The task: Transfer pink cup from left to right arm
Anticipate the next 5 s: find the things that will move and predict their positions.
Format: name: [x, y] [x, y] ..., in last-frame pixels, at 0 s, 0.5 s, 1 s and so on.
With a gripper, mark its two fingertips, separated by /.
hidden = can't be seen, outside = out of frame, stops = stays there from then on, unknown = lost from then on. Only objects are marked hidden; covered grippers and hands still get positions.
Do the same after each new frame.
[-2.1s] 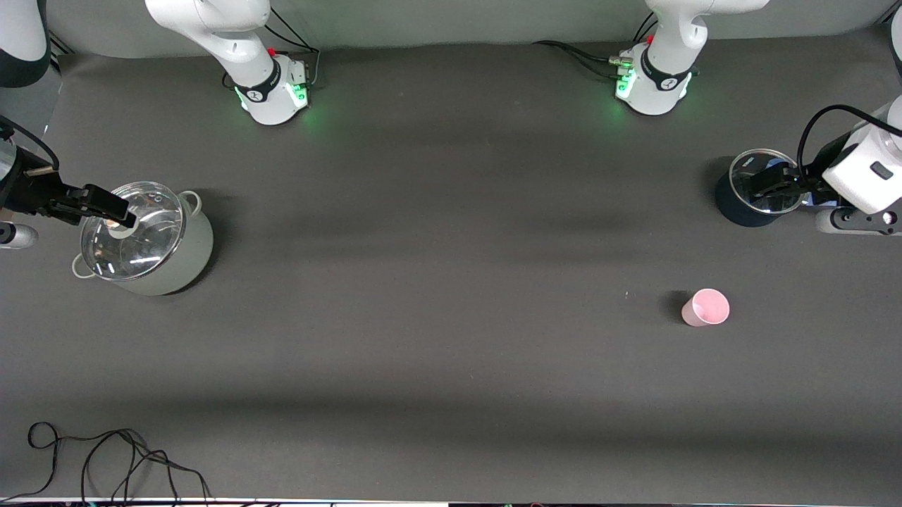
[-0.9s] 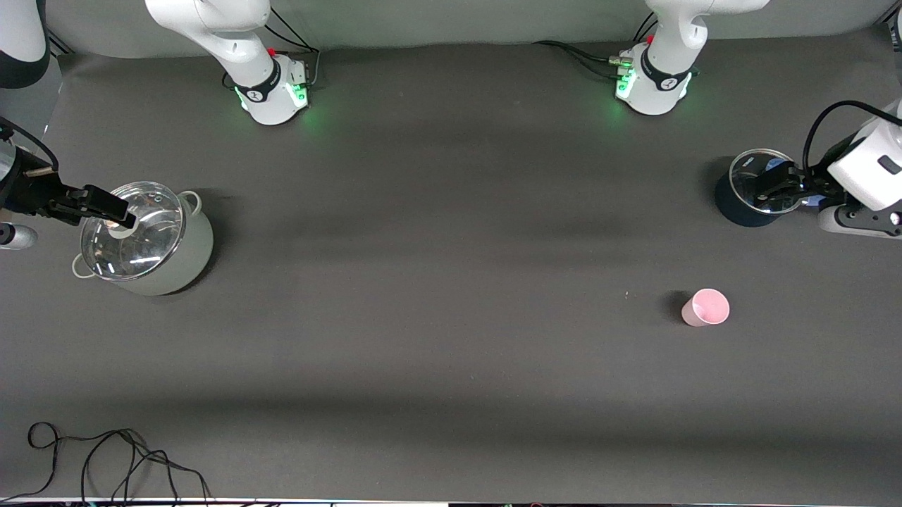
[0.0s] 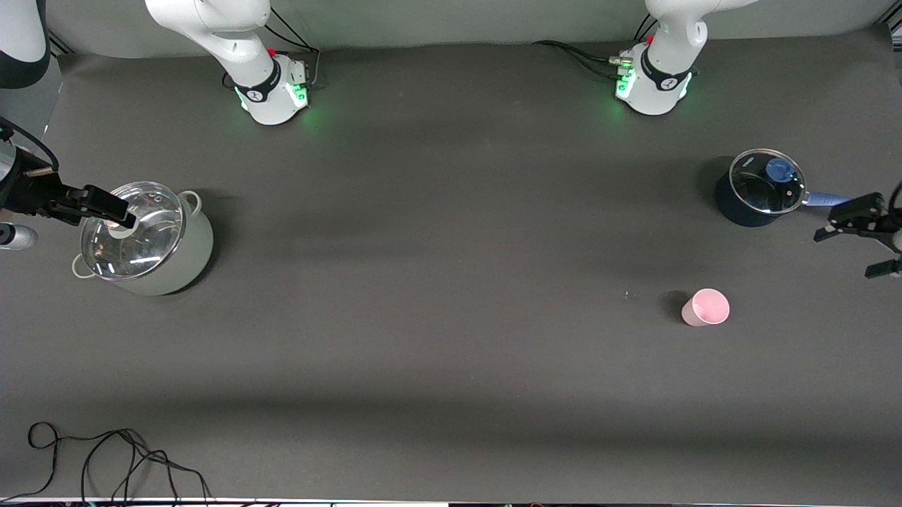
pink cup: [706, 307] [706, 307] [706, 307] [706, 307] [706, 307] [706, 307] [706, 307] [706, 308] [706, 314] [703, 322] [667, 335]
robot's left gripper: [817, 238]/[865, 271] [825, 259]/[848, 301] [794, 268]/[809, 309] [748, 282]/[766, 320] [728, 290]/[749, 325] [714, 297]/[735, 331] [702, 296]/[722, 331] [687, 302]/[706, 337] [684, 309]/[696, 333] [684, 316]/[697, 341] [640, 335]/[655, 362]
robot's right gripper: [82, 221]/[131, 223] [81, 221]/[131, 223] [81, 221]/[131, 224] [81, 221]/[131, 224] [81, 221]/[131, 224] [81, 221]/[131, 224] [81, 221]/[131, 224] [81, 221]/[131, 224] [81, 221]/[131, 224] [98, 215]/[139, 229] [148, 195]/[176, 228]

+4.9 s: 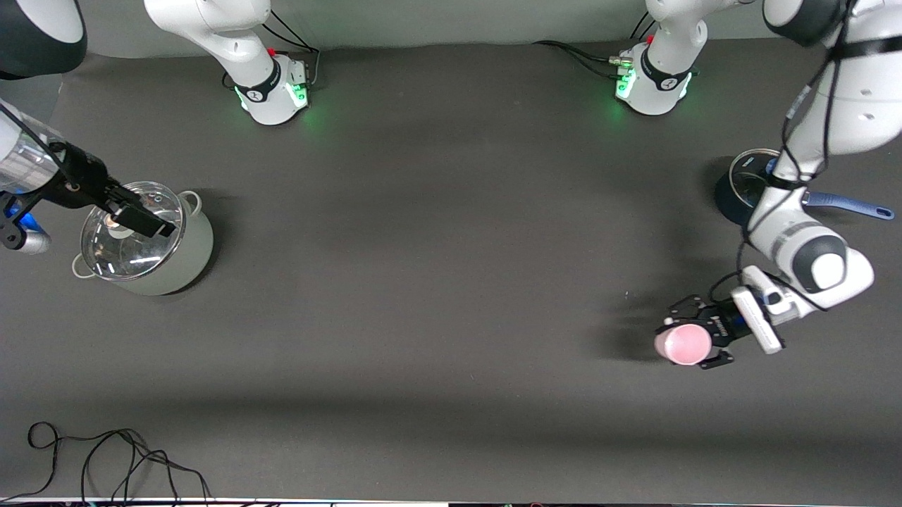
pink cup: [684, 344] [608, 305] [532, 267] [458, 229] [442, 217] [426, 205] stops
robot's left gripper: [657, 335]/[671, 363] [576, 314]/[590, 343] [520, 286]/[535, 318] [443, 231]/[457, 263] [406, 199]/[419, 230] stops
robot's right gripper: [139, 202]/[170, 230] [170, 184]/[189, 225] [189, 183]/[207, 227] [257, 174]/[278, 218] [304, 140]/[324, 185] [369, 101]/[386, 149] [397, 125]/[412, 172] [402, 132]/[416, 180] [402, 146]/[416, 193] [411, 167]/[420, 196] [417, 185]/[417, 187]

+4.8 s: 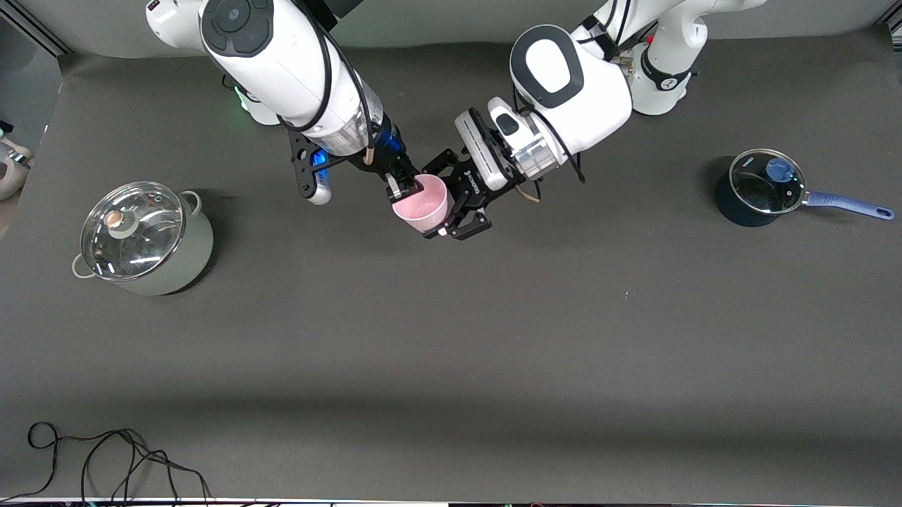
pink cup: [424, 204] [422, 206] [416, 209] [351, 240] [275, 260] [225, 268] [245, 279] [242, 283] stops
robot's left gripper: [409, 205]/[423, 236] [407, 204]/[421, 235] [414, 204]/[434, 245] [437, 230]/[463, 272] [479, 269]/[506, 312] [508, 268]/[528, 314] [581, 236]/[589, 279] [654, 212]/[672, 247] [715, 211]/[751, 238] [768, 210]/[819, 221] [760, 215]/[814, 221]
robot's right gripper: [415, 178]/[418, 190] [417, 186]/[417, 187] [410, 192]/[411, 193] [344, 228]/[345, 229] [262, 254]/[263, 255] [210, 264]/[211, 265] [230, 276]/[231, 276] [225, 279]/[226, 280] [231, 282]/[232, 282] [224, 287]/[235, 290] [187, 285]/[223, 292]

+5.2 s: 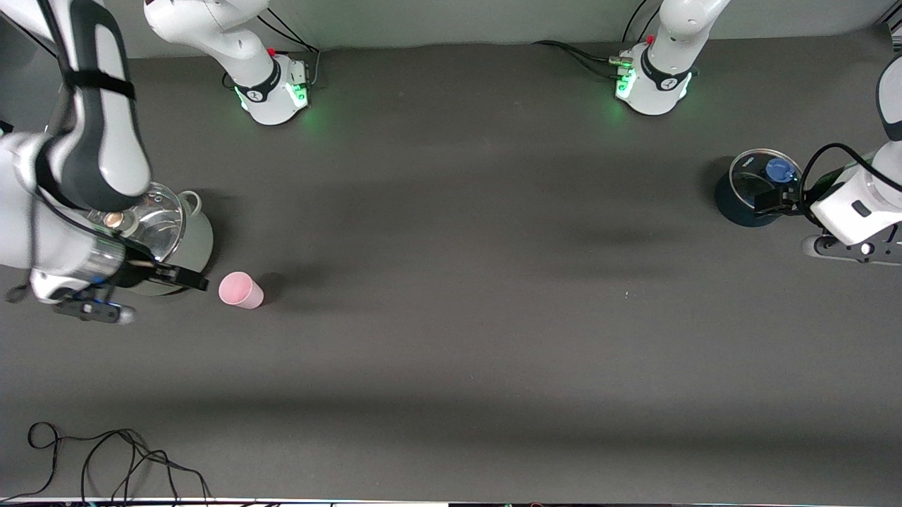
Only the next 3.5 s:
robot's right gripper: [164, 278]/[202, 284] [82, 232]/[128, 239] [56, 224]/[103, 232] [61, 225]/[109, 232] [60, 224]/[109, 231] [59, 205]/[109, 210] [76, 212]/[127, 215] [74, 230]/[126, 233]

